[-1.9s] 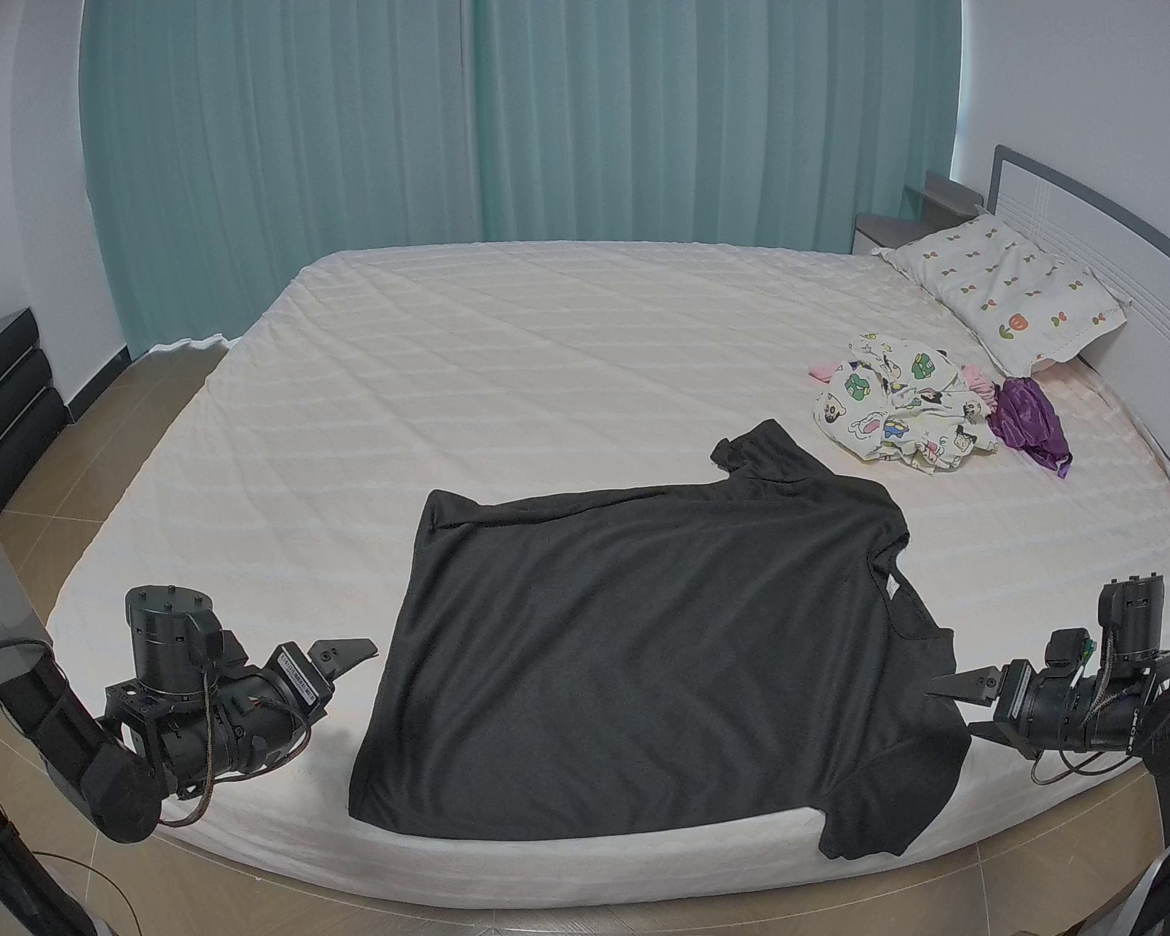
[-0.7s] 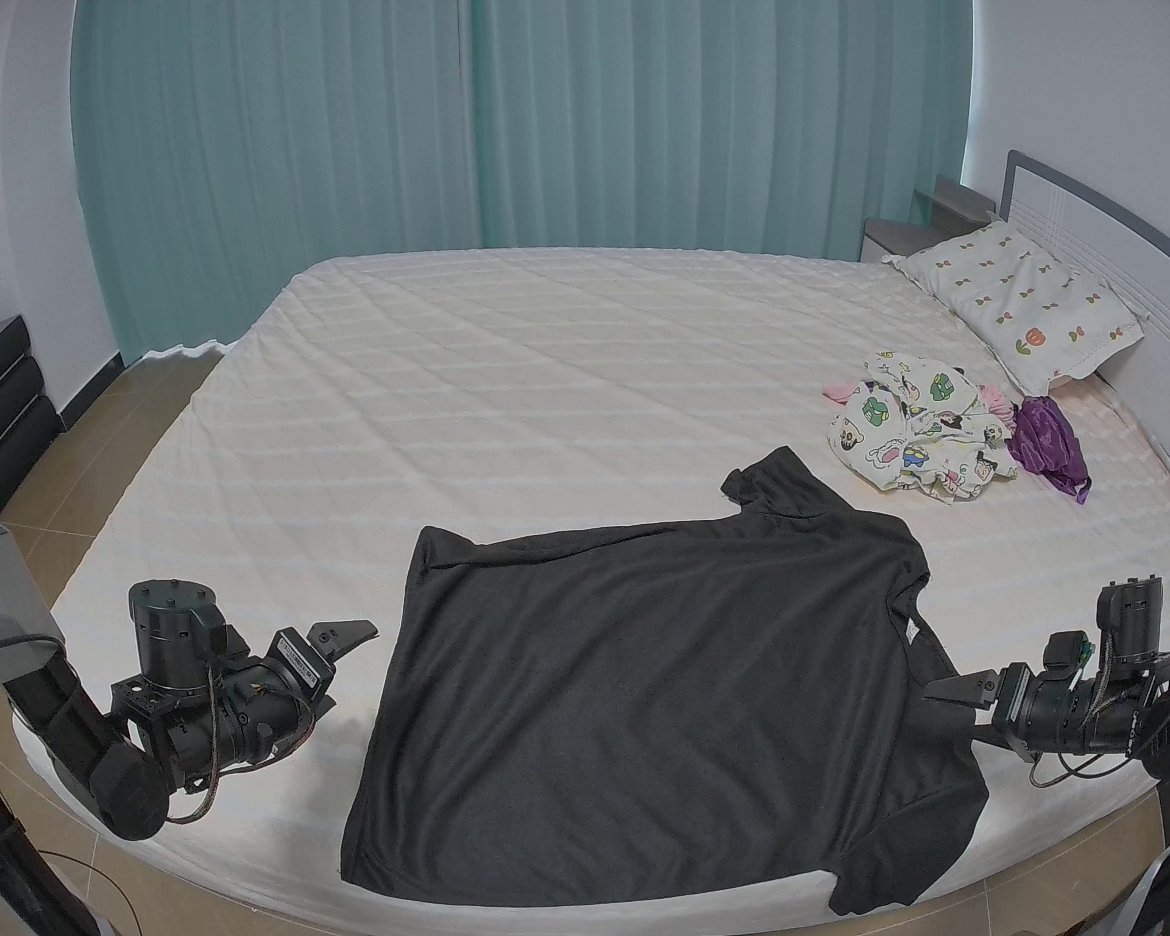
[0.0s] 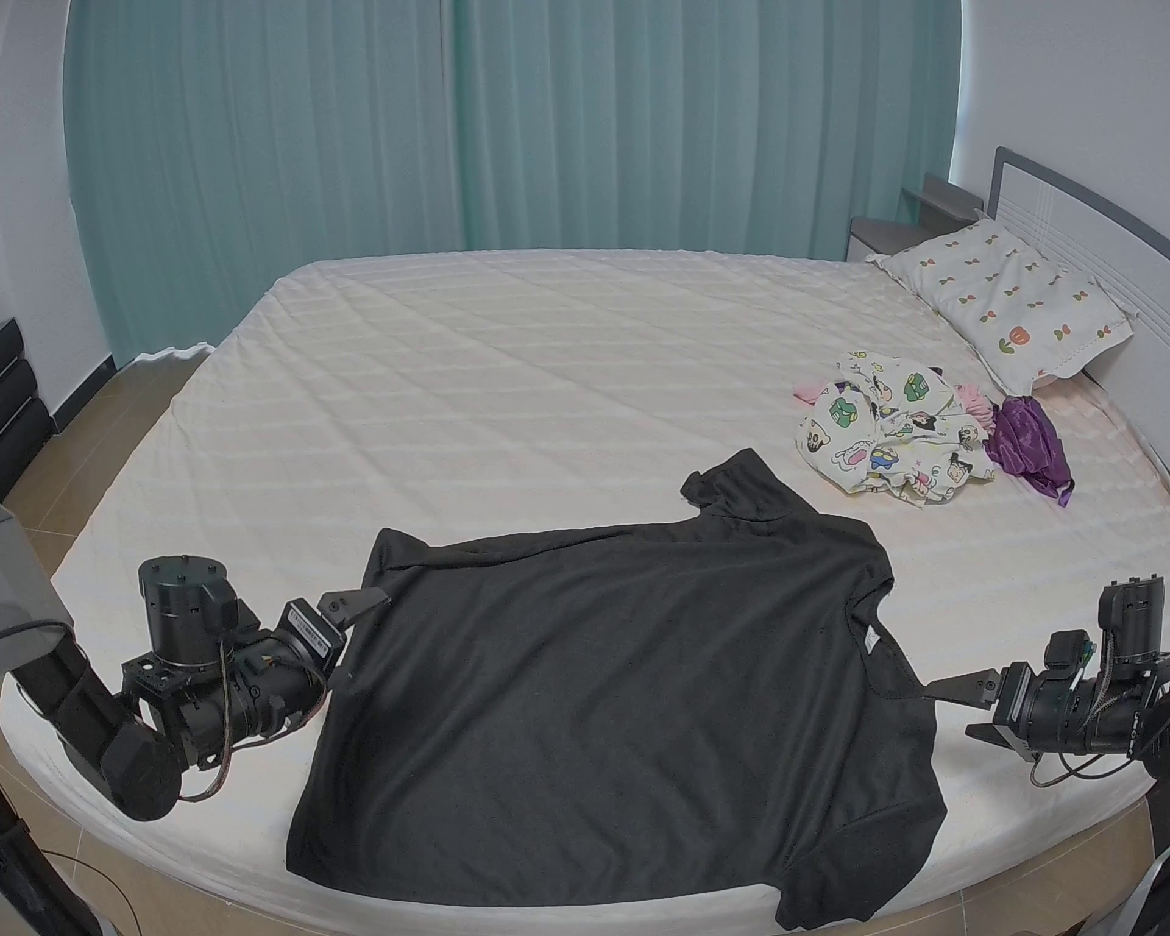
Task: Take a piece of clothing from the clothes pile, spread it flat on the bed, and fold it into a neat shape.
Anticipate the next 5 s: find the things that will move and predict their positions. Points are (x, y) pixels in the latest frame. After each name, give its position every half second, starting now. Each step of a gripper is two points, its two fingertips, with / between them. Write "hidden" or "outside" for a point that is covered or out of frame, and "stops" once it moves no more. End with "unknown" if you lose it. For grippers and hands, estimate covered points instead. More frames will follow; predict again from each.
black T-shirt: (627, 709) (622, 718) (622, 718) (619, 716) (609, 706) stops
robot's left gripper: (344, 671)/(384, 599) (375, 588)/(416, 515) (446, 592)/(494, 527) (439, 559)/(483, 496) (384, 495)/(423, 435) (375, 499)/(417, 438) (341, 501)/(389, 448) (337, 538)/(391, 494) (355, 511)/(358, 508) (335, 482)/(338, 479) (310, 522)/(358, 474)

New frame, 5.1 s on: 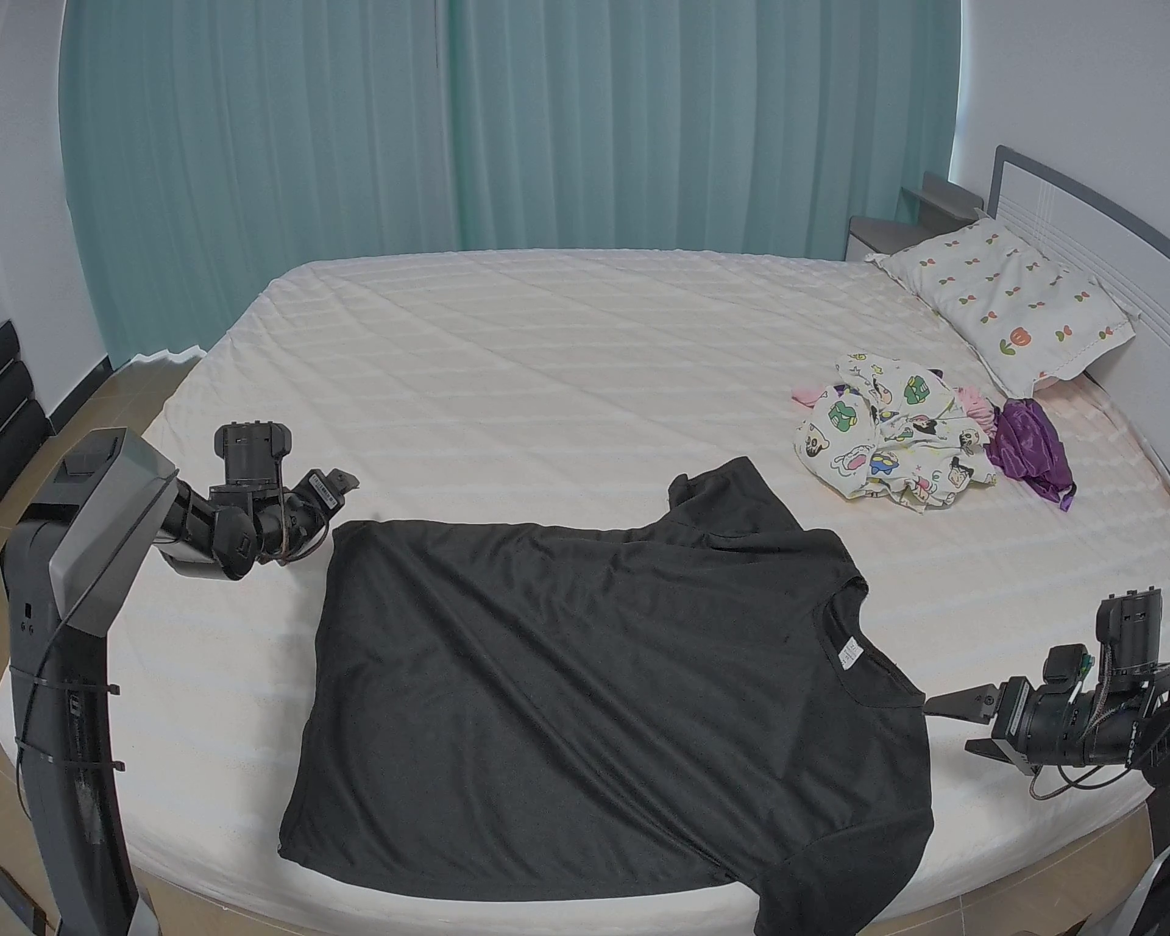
black T-shirt: (601, 708) (603, 672) (604, 657) (604, 647) (605, 636) (602, 634) (598, 633) (598, 634) (602, 637) (605, 645) (604, 647)
robot's left gripper: (310, 534)/(358, 485) (296, 630)/(346, 577) (298, 737)/(350, 685) (309, 759)/(354, 719) (315, 769)/(319, 766) (280, 763)/(284, 760) (278, 770)/(283, 768) (282, 769)/(286, 767) (292, 779)/(296, 777) (291, 801)/(295, 799) (262, 802)/(325, 779)
robot's right gripper: (930, 702)/(969, 739) (929, 702)/(969, 740) (926, 706)/(966, 743) (926, 707)/(966, 744) (924, 712)/(965, 748) (899, 729)/(946, 761) (856, 709)/(902, 752) (890, 727)/(893, 729) (911, 729)/(914, 731) (920, 765)/(923, 767) (899, 739)/(948, 768)

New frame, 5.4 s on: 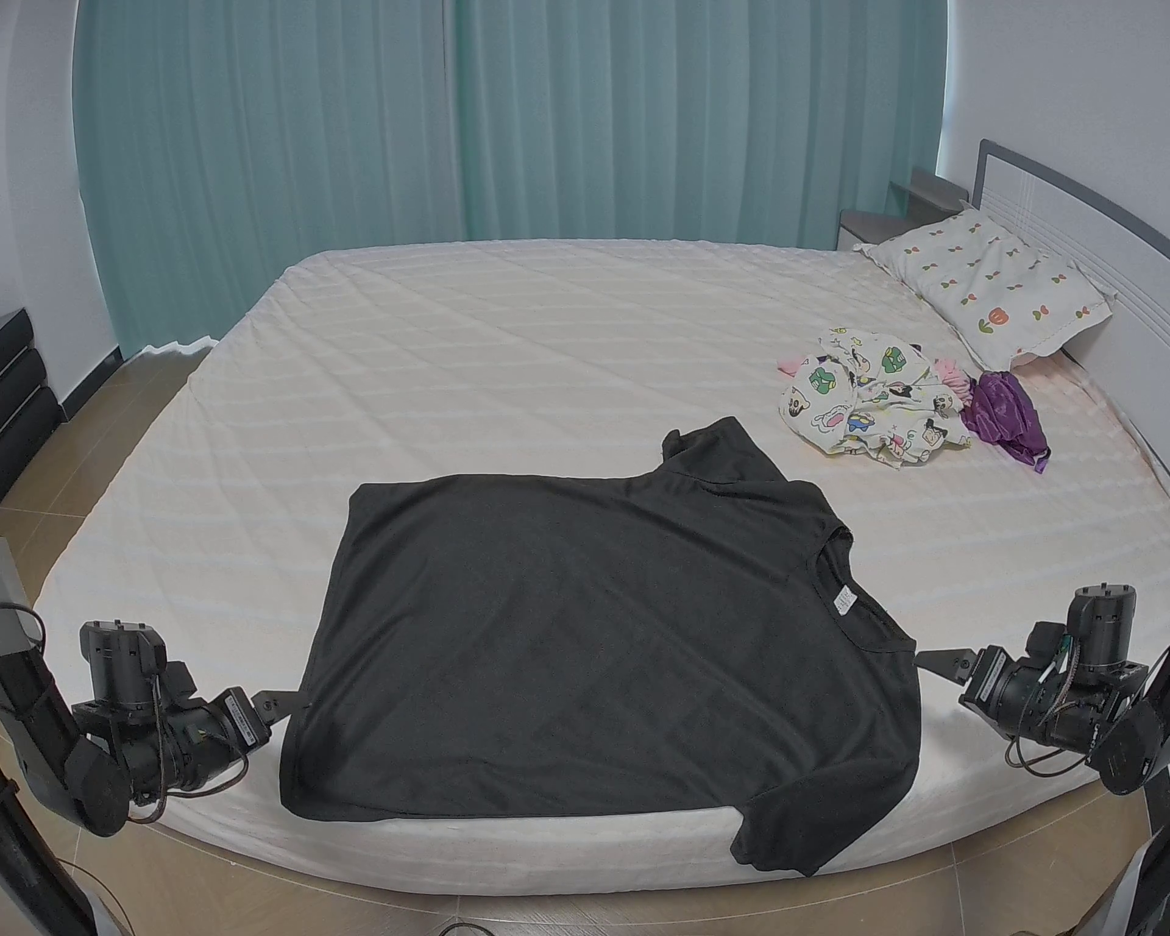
black T-shirt: (603, 647) (603, 660) (605, 720) (618, 731) (631, 735) stops
robot's left gripper: (250, 739)/(306, 701) (242, 715)/(296, 675) (242, 713)/(295, 673) (242, 713)/(294, 670) (243, 717)/(294, 672) (249, 718)/(296, 667) (251, 723)/(297, 672) (252, 724)/(298, 674) (254, 666)/(299, 612) (291, 586)/(341, 533) (337, 584)/(389, 531)
robot's right gripper: (921, 655)/(963, 694) (902, 614)/(946, 653) (880, 587)/(926, 626) (868, 562)/(915, 604) (843, 505)/(891, 549) (810, 493)/(858, 534) (789, 491)/(839, 528) (814, 509)/(817, 511) (826, 489)/(829, 491) (797, 480)/(846, 518) (781, 494)/(826, 527)

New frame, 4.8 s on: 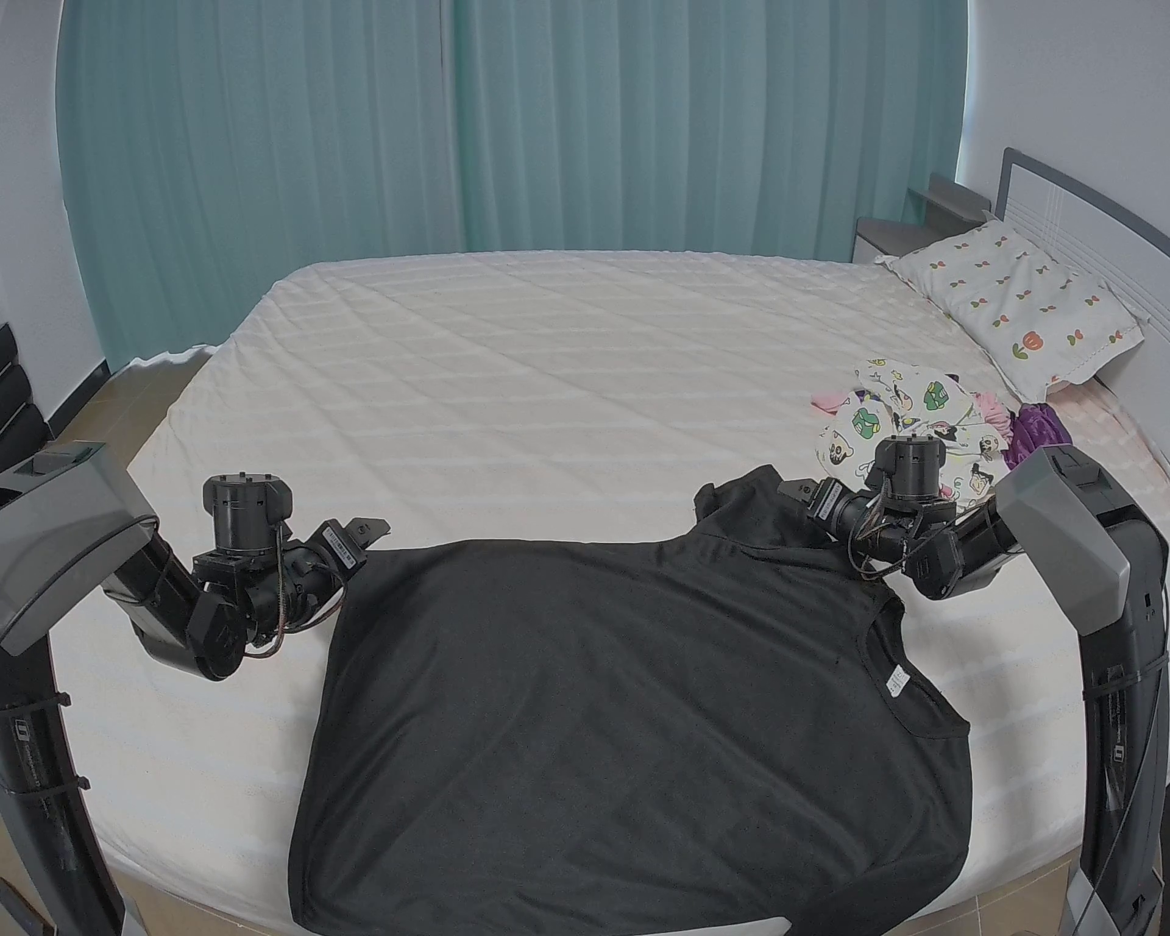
black T-shirt: (634, 737) (634, 737) (638, 729) (638, 731) (636, 729) (634, 731) (633, 723) (633, 709) (634, 683) (635, 649) (637, 615)
robot's left gripper: (331, 581)/(383, 528) (339, 583)/(391, 531) (344, 565)/(395, 512) (352, 563)/(406, 516) (361, 539)/(365, 536) (345, 535)/(348, 532) (322, 555)/(375, 511) (294, 578)/(347, 527) (265, 695)/(315, 639) (296, 743)/(346, 687) (327, 760)/(381, 712)
robot's right gripper: (786, 483)/(835, 520) (810, 500)/(813, 503) (829, 457)/(831, 459) (828, 474)/(830, 476) (828, 467)/(830, 470) (827, 469)/(830, 471) (803, 464)/(849, 507) (852, 486)/(899, 535) (893, 568)/(940, 624) (903, 613)/(944, 675) (900, 619)/(938, 680)

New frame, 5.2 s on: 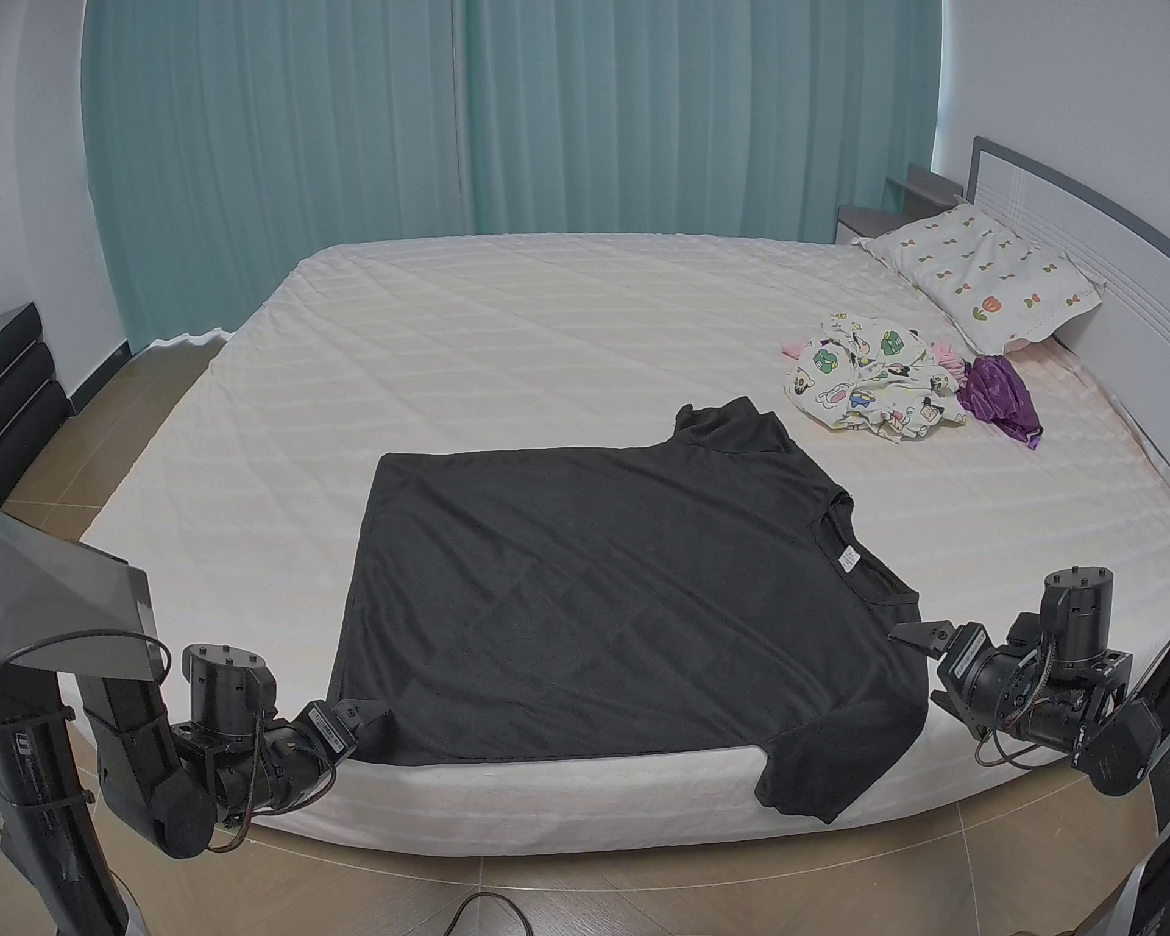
black T-shirt: (638, 601) (639, 598) (641, 595) (642, 592) (640, 586) stops
robot's left gripper: (333, 761)/(385, 710) (350, 738)/(356, 733) (342, 697)/(345, 693) (334, 668)/(337, 664) (330, 666)/(333, 662) (330, 670)/(333, 666) (333, 676)/(336, 672) (333, 678)/(336, 674) (333, 677)/(336, 673) (332, 675)/(335, 671) (318, 672)/(321, 667)
robot's right gripper: (898, 627)/(936, 688) (893, 639)/(931, 699) (889, 649)/(932, 703) (902, 638)/(946, 686) (907, 611)/(909, 614) (884, 548)/(899, 567) (889, 572)/(927, 624) (858, 681)/(904, 726) (842, 705)/(890, 748) (863, 730)/(866, 733) (892, 735)/(895, 738)

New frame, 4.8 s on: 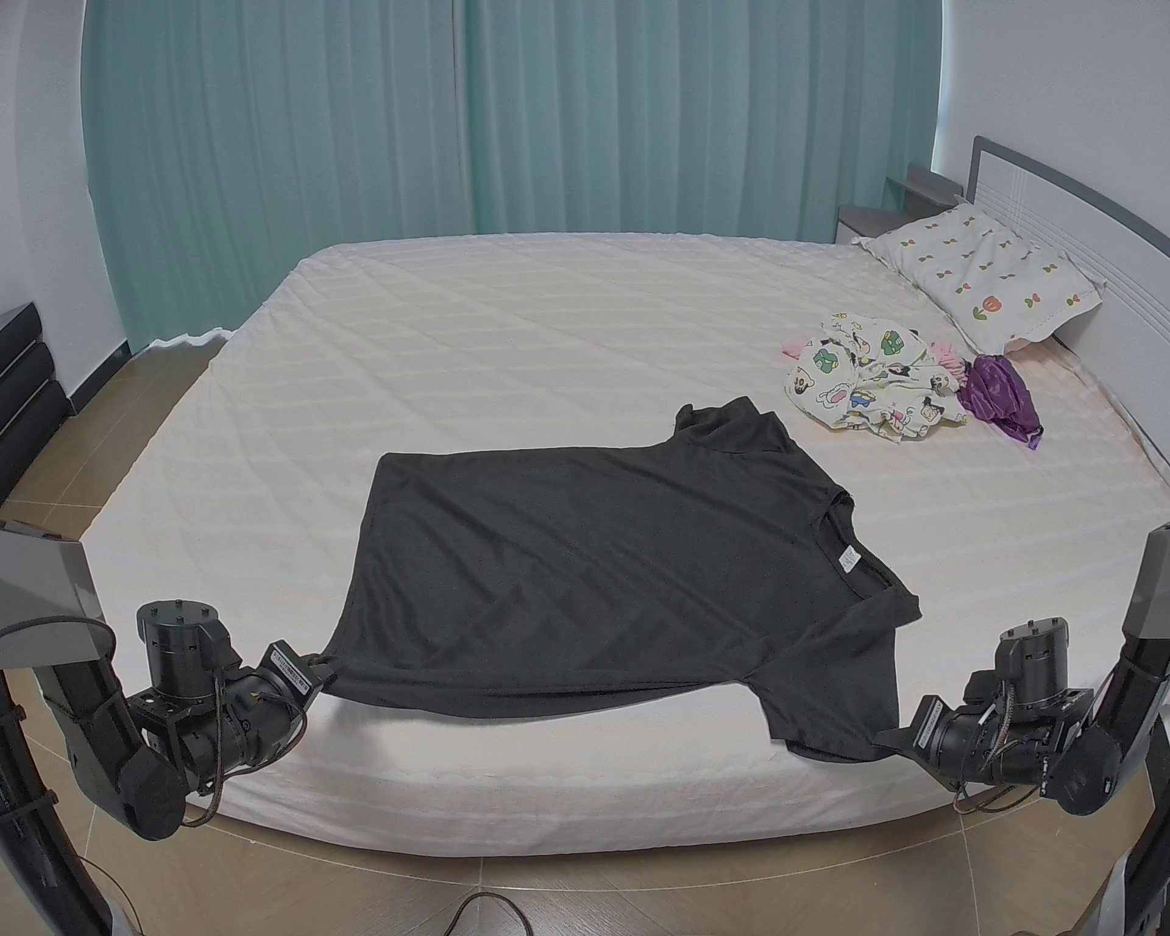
black T-shirt: (638, 576) (642, 587) (638, 585) (634, 577) (631, 565) (632, 558) (631, 550) (631, 546) stops
robot's left gripper: (327, 675)/(330, 671) (308, 670)/(310, 666) (303, 677)/(306, 673) (300, 687)/(303, 683) (310, 631)/(313, 627) (329, 607)/(333, 603) (342, 552)/(345, 547) (342, 568)/(345, 564) (312, 595)/(315, 590) (309, 571)/(312, 566) (337, 533)/(340, 528)
robot's right gripper: (878, 734)/(881, 736) (911, 741)/(914, 744) (946, 731)/(948, 733) (968, 673)/(970, 675) (954, 593)/(956, 596) (923, 516)/(925, 520) (903, 489)/(905, 493) (896, 455)/(898, 458) (917, 458)/(919, 462) (924, 460)/(926, 464) (897, 448)/(899, 452)

